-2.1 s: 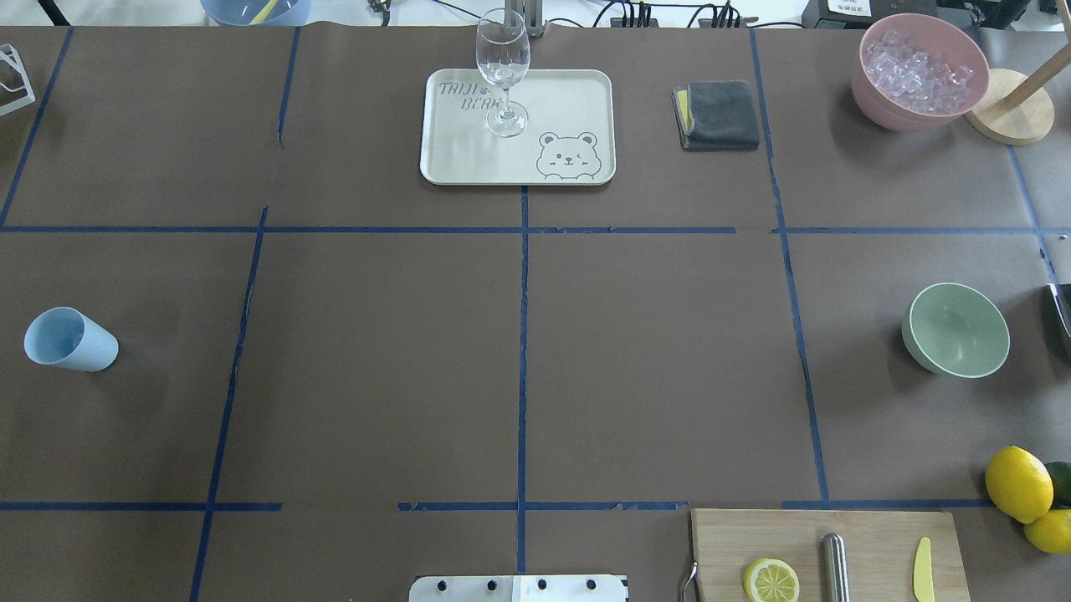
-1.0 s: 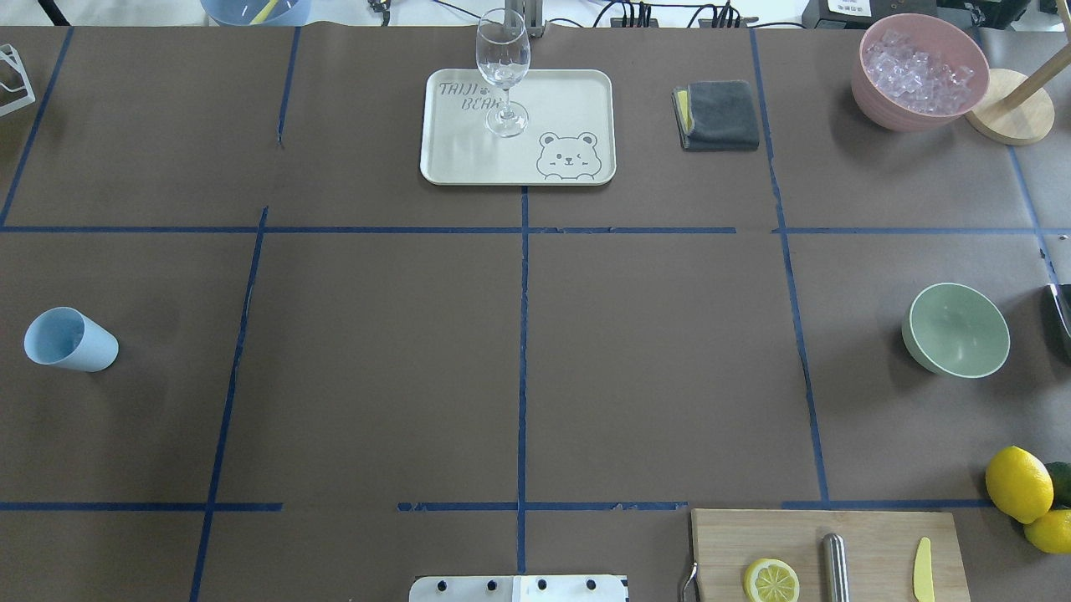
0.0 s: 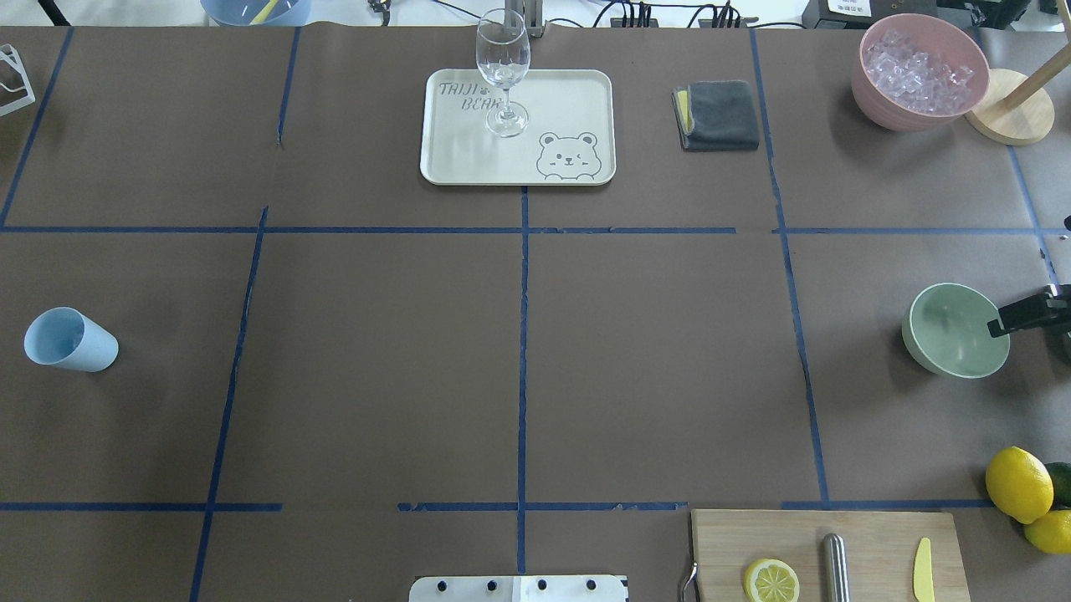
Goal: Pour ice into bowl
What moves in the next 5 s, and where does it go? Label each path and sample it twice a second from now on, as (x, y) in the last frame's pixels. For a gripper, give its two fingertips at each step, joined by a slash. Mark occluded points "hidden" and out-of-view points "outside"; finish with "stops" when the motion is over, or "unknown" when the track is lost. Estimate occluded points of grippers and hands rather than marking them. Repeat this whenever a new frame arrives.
green bowl: (956, 329) (956, 329) (931, 318) (825, 315) (639, 321) (504, 355) (462, 355) (451, 347) stops
robot's left gripper: outside outside outside outside outside outside outside outside outside outside outside/(18, 322)
robot's right gripper: (994, 330)/(1050, 327) (964, 325)/(1013, 328) (968, 328)/(977, 329) (887, 313)/(889, 313) (686, 332)/(689, 333) (548, 378)/(550, 379) (502, 375)/(504, 376) (491, 366)/(494, 368) (462, 348)/(490, 365) (476, 296)/(535, 339) (517, 307)/(576, 351)

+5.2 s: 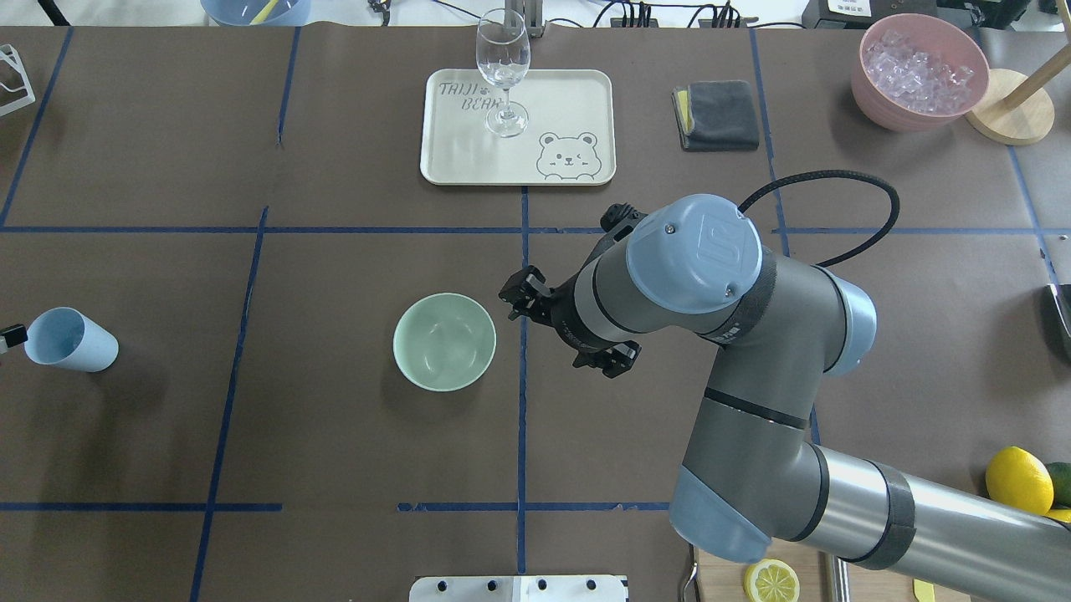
light blue cup: (70, 339) (70, 339) (70, 339) (70, 339) (70, 339) (70, 339) (70, 339) (67, 336) (67, 335) (83, 318) (143, 289)
robot's left gripper: outside/(25, 331) outside/(45, 355) outside/(55, 376) (28, 365)/(85, 370) (57, 354)/(115, 358) (48, 344)/(108, 348) (46, 339)/(108, 343) (48, 330)/(110, 333) (52, 326)/(114, 328) (69, 321)/(115, 323) (140, 266)/(188, 278)
robot's right gripper: (516, 314)/(575, 357) (514, 322)/(573, 363) (514, 323)/(573, 364) (517, 324)/(576, 366) (520, 325)/(578, 367) (519, 330)/(578, 371) (519, 333)/(578, 374) (519, 334)/(578, 374) (518, 334)/(576, 375) (516, 336)/(575, 377) (507, 338)/(566, 379)

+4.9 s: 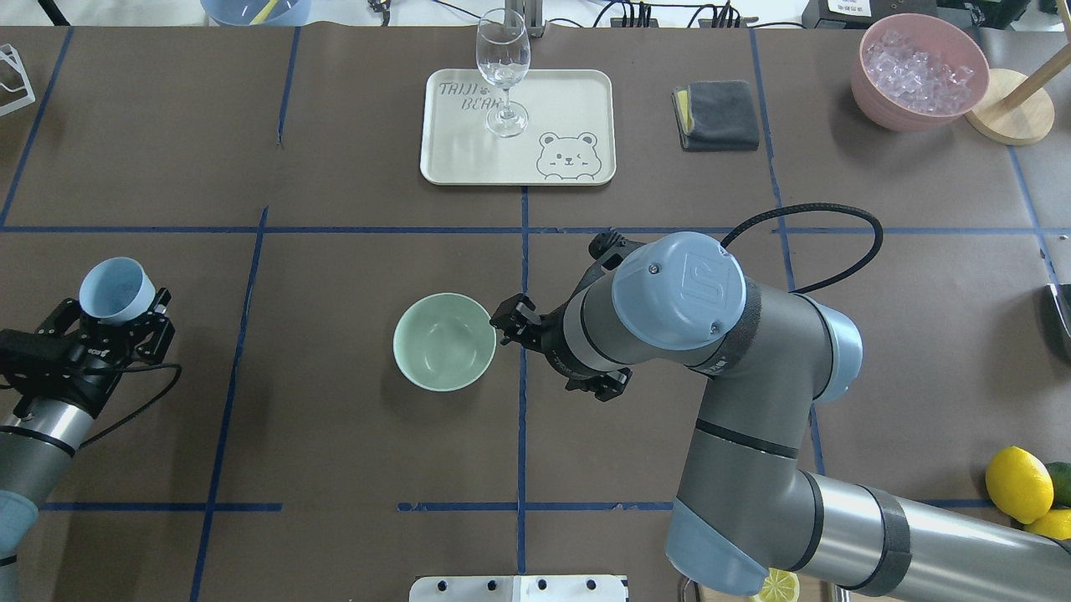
light blue cup: (120, 291) (211, 285) (302, 279) (374, 277) (380, 288) (386, 300) (391, 309) (384, 306) (353, 301) (304, 282) (195, 281)
robot's left gripper: (117, 280)/(165, 290) (237, 242)/(284, 263) (335, 231)/(380, 260) (362, 243)/(391, 280) (378, 246)/(387, 284) (388, 263)/(377, 299) (402, 273)/(383, 306) (393, 267)/(377, 301) (336, 279)/(354, 317) (280, 275)/(330, 293) (178, 288)/(228, 292)
robot's right gripper: (508, 338)/(568, 379) (511, 335)/(571, 377) (534, 328)/(594, 371) (544, 324)/(603, 367) (550, 325)/(608, 367) (553, 325)/(611, 367) (565, 328)/(622, 370) (567, 332)/(624, 374) (566, 330)/(624, 370) (569, 324)/(627, 362) (570, 316)/(630, 351)

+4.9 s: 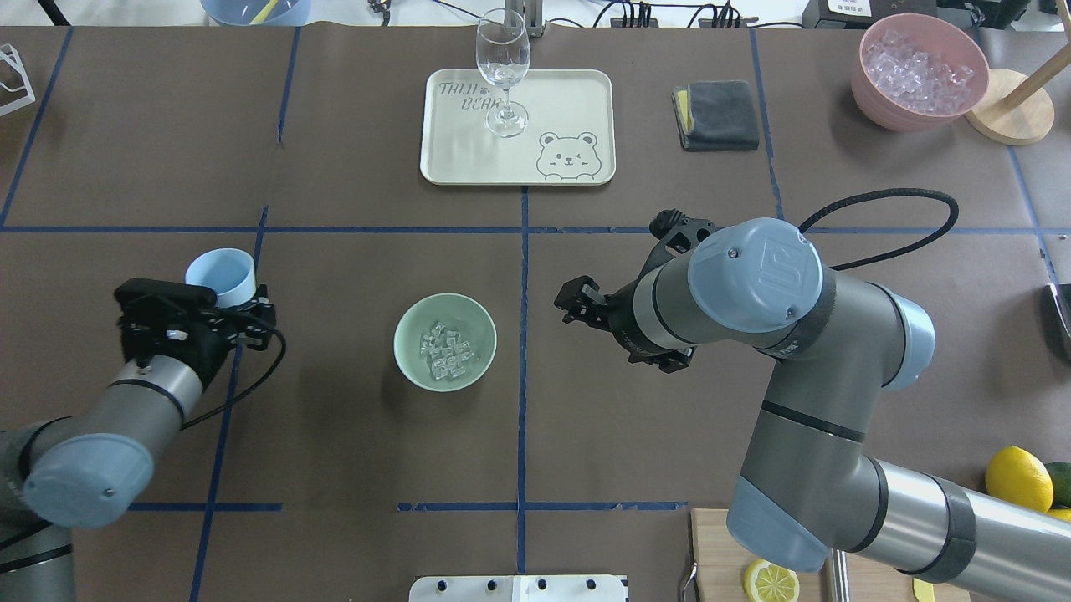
light blue cup: (223, 279) (113, 287) (65, 295) (59, 318) (73, 332) (83, 344) stops
robot's left gripper: (211, 281)/(263, 288) (108, 288)/(155, 289) (65, 293)/(112, 290) (59, 316)/(105, 312) (75, 329)/(120, 327) (75, 340)/(138, 342) (66, 360)/(130, 374) (30, 401)/(87, 432) outside/(1, 422) outside outside
robot's right gripper: (570, 317)/(630, 353) (571, 315)/(631, 349) (573, 321)/(633, 354) (564, 341)/(625, 372) (558, 347)/(620, 378) (554, 337)/(616, 368) (551, 342)/(613, 374) (528, 352)/(589, 389) (483, 374)/(543, 410) (463, 352)/(519, 383) (462, 343)/(498, 364)

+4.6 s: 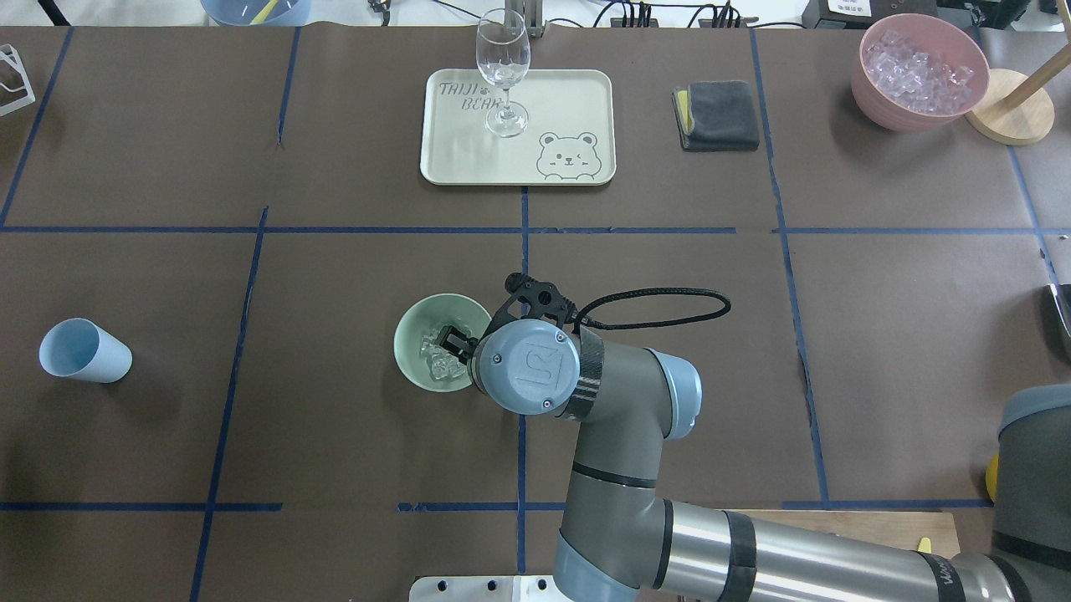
green bowl: (445, 341) (465, 325) (493, 309) (679, 298) (846, 309) (899, 323) stops
clear ice cubes: (447, 353) (463, 334) (487, 316) (665, 308) (823, 319) (875, 332) stops
robot's right gripper: (460, 348)/(516, 379) (465, 344)/(492, 360) (530, 328)/(533, 329) (712, 278)/(716, 279) (888, 323)/(891, 324) (924, 329)/(927, 329) (914, 323)/(917, 323) (929, 309)/(956, 316) (1021, 280)/outside outside outside

